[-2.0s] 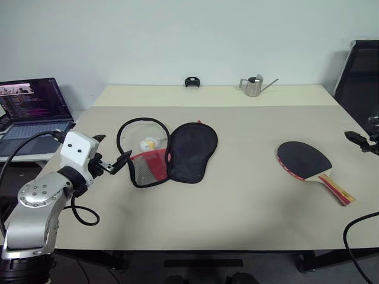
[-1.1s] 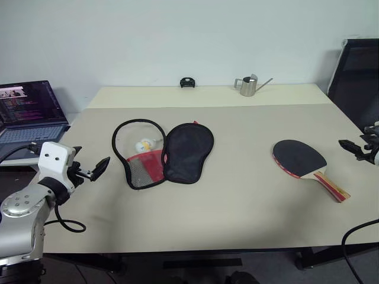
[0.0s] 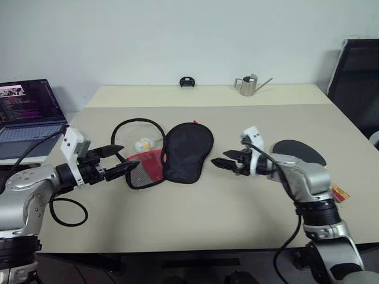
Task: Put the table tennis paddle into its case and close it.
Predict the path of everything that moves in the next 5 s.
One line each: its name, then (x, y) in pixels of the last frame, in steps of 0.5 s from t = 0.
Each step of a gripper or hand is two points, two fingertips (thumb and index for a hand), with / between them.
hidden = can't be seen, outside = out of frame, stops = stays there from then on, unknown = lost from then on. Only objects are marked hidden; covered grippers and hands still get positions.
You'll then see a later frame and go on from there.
red and black paddle case: (163, 153) (161, 152) (156, 154) (159, 154) (162, 155) (182, 152) (196, 151) (204, 151) stops
white plush zipper charm: (145, 146) (143, 145) (138, 146) (141, 146) (143, 146) (155, 141) (168, 139) (176, 138) (177, 138) (179, 137) hidden
left gripper: (124, 147)/(140, 162) (132, 153)/(142, 171) (132, 151)/(142, 169) (139, 156)/(148, 177) (147, 162)/(155, 185) (162, 157)/(168, 180) (173, 156)/(178, 180) (177, 157)/(181, 182) (186, 153)/(190, 178) (197, 149)/(202, 174) (212, 150)/(216, 176)
right gripper: (210, 160)/(223, 153) (194, 165)/(207, 147) (185, 166)/(197, 148) (192, 167)/(198, 154) (201, 167)/(203, 160) (222, 166)/(223, 162) (234, 165)/(235, 162) (242, 164)/(243, 160) (262, 161)/(269, 154) (288, 156)/(303, 149) (304, 169)/(322, 160)

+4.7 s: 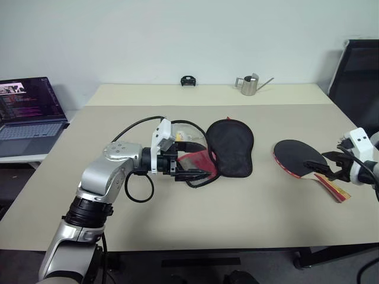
table tennis paddle: (305, 164) (305, 164) (304, 164) (302, 162) (294, 147) (257, 129) (231, 137) (230, 139) (224, 139) stops
left gripper: (207, 149)/(212, 173) (215, 151)/(219, 177) (218, 152)/(221, 179) (209, 151)/(213, 177) (189, 145)/(196, 168) (181, 141)/(191, 164) stops
right gripper: (303, 163)/(321, 154) (304, 173)/(322, 165) (306, 179)/(322, 172) (309, 177)/(318, 172) (301, 165)/(310, 161) (260, 148)/(268, 145) (230, 154)/(237, 152) (228, 155)/(235, 153) (222, 155)/(230, 153) stops

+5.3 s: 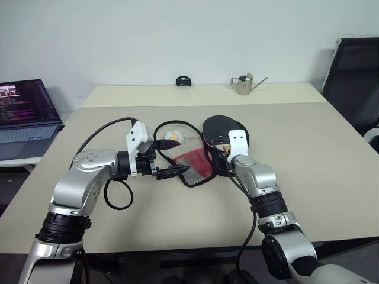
table tennis paddle: (223, 137) (226, 137) (227, 138) (226, 140) (226, 141) (228, 141) (229, 141) (229, 141) (234, 141) stops
red and black paddle case: (206, 151) (206, 151) (206, 151) (206, 151) (206, 151) (206, 151) (206, 151) (206, 151) (211, 150) (232, 145) (234, 148)
white plush zipper charm: (175, 137) (175, 137) (175, 137) (175, 137) (176, 137) (178, 137) (179, 137) (179, 137) (182, 137) stops
left gripper: (181, 144)/(191, 167) (181, 143)/(191, 166) (176, 135)/(188, 156) (176, 133)/(188, 155) (169, 135)/(182, 155) (153, 141)/(168, 155) (145, 149)/(162, 158) (158, 152)/(172, 163) (169, 150)/(185, 161) (208, 127)/(223, 140) (220, 123)/(235, 138)
right gripper: (221, 154)/(230, 152) (226, 153)/(234, 151) (226, 154)/(235, 152) (221, 154)/(236, 149) (221, 148)/(240, 141) (235, 141)/(251, 132) (246, 137)/(258, 125) (248, 146)/(258, 131) (249, 149)/(256, 134) (253, 146)/(263, 132) (259, 144)/(272, 133)

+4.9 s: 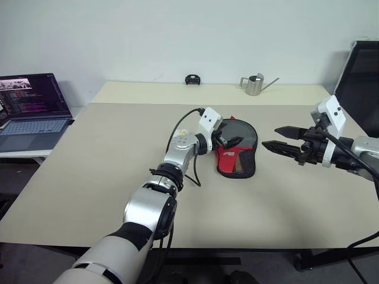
table tennis paddle: (235, 141) (234, 141) (229, 141) (228, 141) (227, 141) (223, 141) (222, 141) (221, 144) (220, 155) (219, 165) (221, 176)
red and black paddle case: (235, 148) (233, 147) (229, 147) (228, 147) (227, 147) (223, 147) (222, 146) (221, 150) (220, 162) (219, 173) (221, 186)
white plush zipper charm: (183, 137) (181, 137) (178, 137) (177, 138) (176, 138) (173, 138) (172, 138) (173, 138) (177, 138) (180, 138) (187, 143)
left gripper: (228, 124)/(243, 138) (188, 121)/(201, 136) (184, 112)/(197, 132) (171, 115)/(183, 135) (167, 116)/(179, 136) (166, 116)/(179, 136) (164, 121)/(176, 141) (156, 141)/(166, 160) (162, 153)/(170, 175) (168, 166)/(173, 191) (174, 172)/(176, 198)
right gripper: (261, 143)/(274, 130) (249, 151)/(265, 143) (240, 154)/(252, 142) (234, 152)/(246, 139) (232, 153)/(245, 145) (229, 153)/(239, 150) (229, 154)/(233, 153) (228, 157)/(231, 157) (226, 169)/(230, 169) (225, 180)/(229, 180) (227, 194)/(230, 194)

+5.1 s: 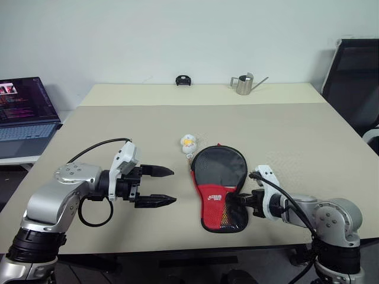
table tennis paddle: (221, 178) (222, 186) (223, 188) stops
red and black paddle case: (221, 188) (222, 196) (223, 199) stops
white plush zipper charm: (189, 144) (188, 149) (189, 150) stops
left gripper: (175, 173)/(177, 199) (177, 176)/(178, 202) (177, 176)/(179, 202) (177, 176)/(180, 201) (177, 175)/(180, 200) (175, 168)/(181, 192) (169, 158)/(181, 177) (164, 137)/(181, 149) (175, 137)/(189, 147) (184, 144)/(195, 151) (189, 149)/(198, 155)
right gripper: (227, 197)/(231, 196) (230, 204)/(233, 204) (231, 205)/(235, 205) (230, 196)/(239, 191) (230, 188)/(244, 176) (223, 185)/(237, 167) (204, 177)/(217, 160) (209, 184)/(223, 167) (207, 183)/(221, 167) stops

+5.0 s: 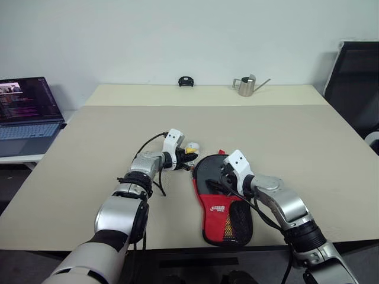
white plush zipper charm: (192, 151) (190, 149) (194, 146) (202, 145) (214, 134) (219, 135) hidden hidden hidden (234, 151) (236, 152)
white VR controller: hidden hidden hidden hidden hidden (14, 121) (41, 108) (36, 120) (20, 132) (1, 131) hidden
left gripper: (189, 149)/(198, 155) (191, 148)/(198, 153) (196, 146)/(201, 150) (202, 145)/(208, 149) (212, 135)/(217, 138) (217, 137)/(222, 140) (213, 124)/(218, 127) (220, 128)/(227, 134) (225, 136)/(235, 144) (221, 136)/(239, 151) (197, 129)/(212, 143)
right gripper: (205, 181)/(220, 166) (201, 181)/(217, 166) (199, 181)/(214, 165) (199, 181)/(215, 167) (204, 186)/(221, 172) (206, 192)/(225, 182) (205, 193)/(224, 183) (204, 193)/(223, 183) (203, 193)/(221, 182) (201, 192)/(219, 180) (209, 187)/(226, 176)
human hand: outside outside outside outside outside (24, 101)/(36, 121) (46, 87)/(49, 117) (41, 99)/(49, 125) (24, 110)/(45, 133) (0, 116)/(16, 130) outside

